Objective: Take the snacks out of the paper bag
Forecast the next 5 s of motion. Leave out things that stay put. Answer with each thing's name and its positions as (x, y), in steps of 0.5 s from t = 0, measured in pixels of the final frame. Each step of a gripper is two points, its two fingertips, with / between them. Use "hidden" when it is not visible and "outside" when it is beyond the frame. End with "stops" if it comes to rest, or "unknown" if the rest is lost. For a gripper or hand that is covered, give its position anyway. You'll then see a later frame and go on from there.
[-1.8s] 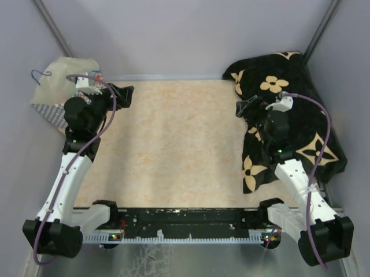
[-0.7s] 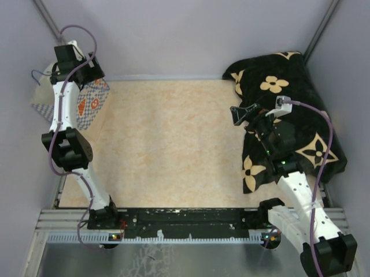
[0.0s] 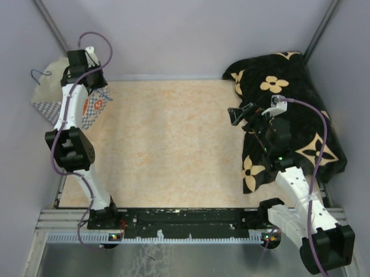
checkered paper bag: (72, 99) (116, 99) (150, 97) (150, 97) (150, 97) (150, 97) (151, 97) (152, 96) (153, 96) (153, 96) (158, 97)
robot's left gripper: (107, 83)/(107, 83) (159, 90)/(159, 90) (157, 77)/(174, 89) (98, 84)/(119, 77) (103, 101)/(121, 93) (106, 95)/(120, 89) (117, 91)/(119, 90) (121, 88)/(121, 88) (123, 88)/(123, 88) (125, 88)/(125, 88) (130, 88)/(130, 88)
robot's right gripper: (229, 108)/(245, 112) (230, 109)/(246, 113) (231, 110)/(248, 115) (196, 72)/(216, 70) (173, 80)/(187, 72) (168, 71)/(174, 66) (170, 69)/(172, 68) (174, 68)/(176, 67) (167, 72)/(180, 63) (168, 74)/(175, 69) (173, 72)/(173, 72)

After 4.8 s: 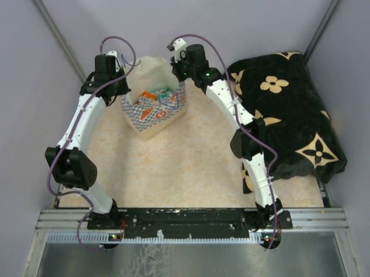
checkered paper bag: (154, 96) (166, 99) (175, 100) (176, 91) (179, 92) (183, 114) (188, 117) (192, 118) (195, 119) stops
teal candy packet: (161, 94) (178, 102) (191, 106) (191, 95) (190, 90) (191, 103) (194, 112) (198, 121) hidden (208, 127) (209, 128)
orange Fox's candy packet: (148, 98) (161, 102) (171, 105) (172, 95) (169, 93) (172, 113) (179, 122) (184, 130) (189, 133) stops
green snack packet: hidden hidden hidden hidden (189, 107) (196, 121) (201, 123) (204, 123) hidden (209, 123) (209, 123)
robot's left gripper: (128, 88)/(128, 88) (140, 82)/(140, 82) (144, 87)/(144, 87) (154, 67)/(154, 67) (148, 89)/(148, 89) (159, 112)/(160, 112) (162, 101)/(181, 117) (180, 137)/(183, 163) (179, 98)/(193, 115) (182, 101)/(187, 120) (155, 66)/(170, 76)
robot's right gripper: (171, 73)/(172, 73) (183, 77)/(183, 77) (204, 95)/(204, 95) (195, 70)/(195, 70) (205, 94)/(205, 94) (216, 119)/(217, 119) (224, 122)/(224, 122) (230, 122)/(231, 122) (229, 119)/(241, 123) (231, 132)/(244, 142) (231, 140)/(244, 149)

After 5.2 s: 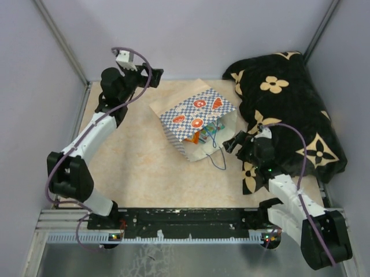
robot's left gripper: (143, 66)/(161, 69) (124, 74)/(141, 68) (160, 77)/(169, 85) (147, 73)/(160, 79) (129, 73)/(144, 68) (124, 84)/(139, 79) (146, 70)/(160, 69) (166, 97)/(171, 112) (156, 104)/(168, 110) (146, 107)/(160, 112) (146, 109)/(160, 114)
robot's right gripper: (224, 143)/(238, 150) (208, 143)/(221, 146) (203, 135)/(214, 138) (204, 131)/(216, 132) (226, 146)/(231, 147) (203, 162)/(208, 162) (191, 147)/(201, 149) (197, 133)/(207, 137) (192, 130)/(201, 132) (198, 138)/(202, 139) (203, 136)/(204, 136)

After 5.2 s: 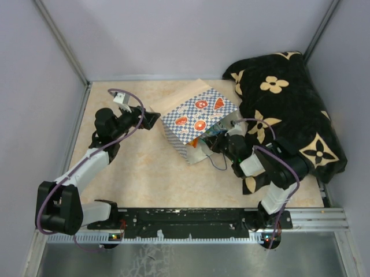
teal candy packet: (212, 132) (216, 148) (206, 180) (174, 180) (144, 171) (121, 164) (120, 162) (127, 137) (132, 114) (130, 107) (122, 104)
robot's left gripper: (146, 109)/(160, 114) (141, 113)/(156, 115) (131, 115)/(148, 114) (110, 105)/(130, 98) (112, 124)/(131, 116) (110, 160)/(125, 148) (111, 160)/(127, 150) (121, 135)/(137, 131) (125, 115)/(141, 115) (122, 107)/(138, 109) (109, 105)/(125, 104)
robot's right gripper: (205, 138)/(205, 138) (217, 152)/(217, 152) (210, 183)/(210, 183) (159, 179)/(160, 179) (163, 189)/(174, 178) (172, 190)/(183, 177) (181, 190)/(193, 178) (183, 189)/(194, 177) (181, 190)/(192, 178) (178, 192)/(188, 181) (178, 194)/(187, 183)

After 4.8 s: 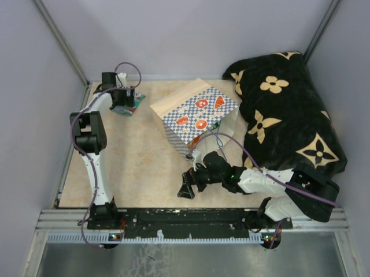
teal candy packet: (128, 104) (112, 103) (107, 103) stops
orange Fox's candy packet: (192, 140) (192, 140) (192, 140) (192, 140) (192, 140) hidden hidden (195, 136) (197, 137) (201, 137) (206, 138)
robot's left gripper: (118, 104)/(133, 105) (98, 106)/(115, 104) (100, 103)/(117, 100) (135, 90)/(154, 91) (181, 112)/(196, 127) (209, 122)/(217, 141) (214, 105)/(226, 123) (196, 88)/(215, 102) (191, 90)/(210, 103) (187, 92)/(206, 104) (184, 101)/(201, 114)
robot's right gripper: (178, 194)/(188, 183) (178, 195)/(187, 184) (180, 196)/(190, 184) (186, 185)/(198, 173) (221, 152)/(235, 155) (228, 154)/(241, 162) (226, 152)/(239, 160) (212, 151)/(222, 159) (201, 132)/(211, 137) (195, 135)/(197, 136) (206, 136)/(206, 136)

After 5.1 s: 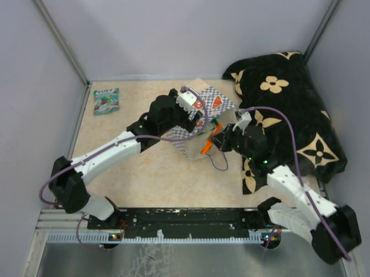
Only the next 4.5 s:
orange Fox's candy packet: (211, 139) (211, 160) (167, 185) (166, 177) (182, 140) (147, 171) (132, 148) (134, 141) stops
robot's left gripper: (183, 103)/(199, 117) (173, 125)/(186, 143) (161, 135)/(174, 154) (108, 127)/(132, 127) (107, 122)/(132, 119) (88, 102)/(112, 94) (83, 116)/(104, 105) (103, 130)/(121, 121) (131, 131)/(147, 127) (126, 138)/(142, 129)
robot's right gripper: (210, 137)/(210, 137) (216, 158)/(216, 158) (169, 183)/(169, 183) (131, 166)/(131, 166) (179, 138)/(179, 138) (144, 163)/(144, 163) (124, 148)/(124, 148) (136, 127)/(149, 121) (183, 90)/(201, 86) (189, 105)/(208, 102)

